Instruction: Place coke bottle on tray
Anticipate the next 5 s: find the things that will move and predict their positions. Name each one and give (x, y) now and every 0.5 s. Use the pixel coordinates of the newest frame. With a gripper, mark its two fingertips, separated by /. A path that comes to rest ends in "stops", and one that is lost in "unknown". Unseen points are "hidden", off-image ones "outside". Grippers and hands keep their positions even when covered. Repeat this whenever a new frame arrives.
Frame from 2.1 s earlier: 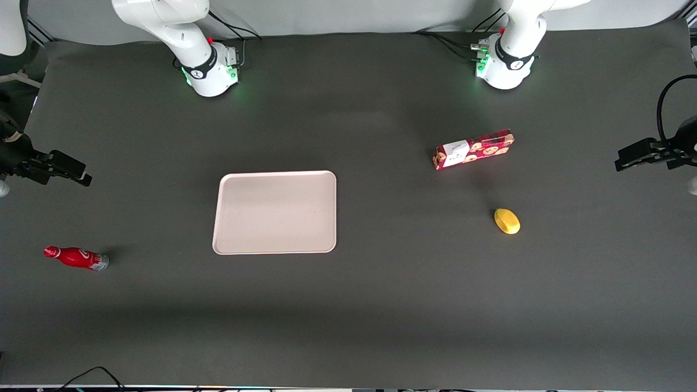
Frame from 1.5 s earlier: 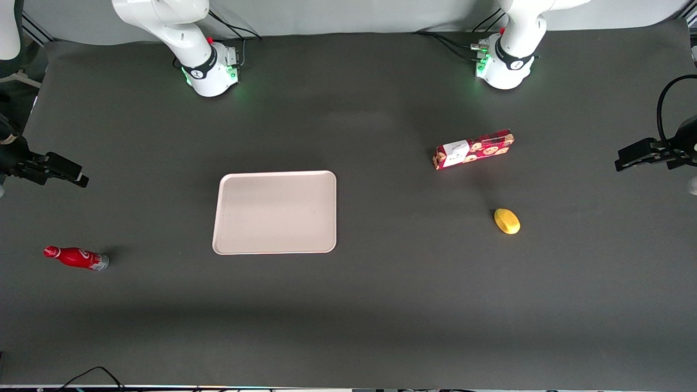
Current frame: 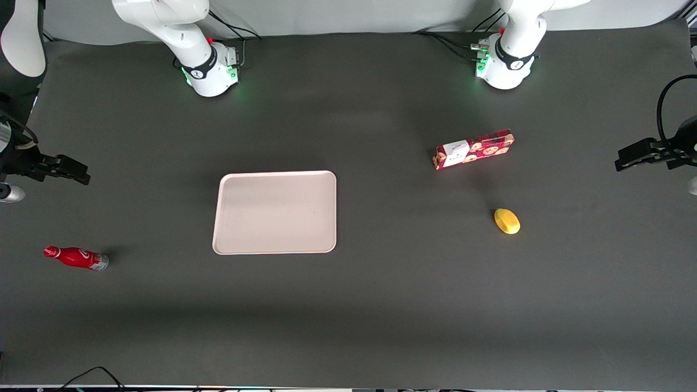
red coke bottle: (78, 258) (78, 258) (78, 258) (78, 258) (78, 258) (79, 258) (79, 258) (79, 257) (88, 246) (101, 228) (114, 210)
gripper: (46, 179)/(86, 182) (9, 199)/(49, 194) (33, 237)/(67, 226) (26, 246)/(60, 234) (41, 255)/(73, 242) (46, 261)/(77, 248) (58, 258)/(70, 252) (61, 255)/(72, 250) (32, 242)/(44, 236) outside/(2, 192) (64, 204)/(77, 200)

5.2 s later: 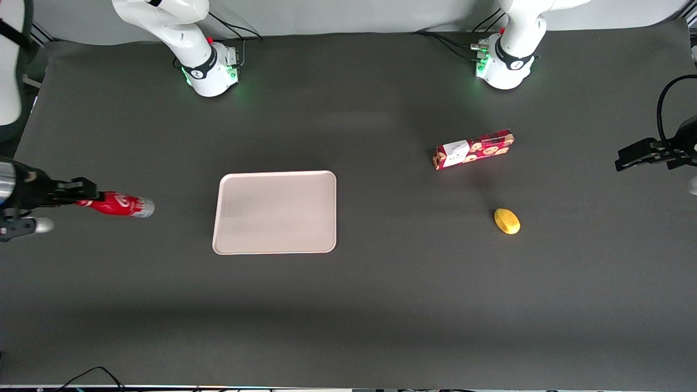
red coke bottle: (119, 205) (180, 208) (214, 210) (221, 212) stops
gripper: (91, 201)/(104, 198) (161, 199)/(173, 199) (198, 203)/(209, 203) (204, 204)/(215, 204) (209, 207)/(219, 207) (202, 207)/(225, 209) (198, 207)/(227, 210) (151, 188)/(188, 189) (58, 154)/(102, 154) (49, 159)/(89, 163) (63, 172)/(100, 177)

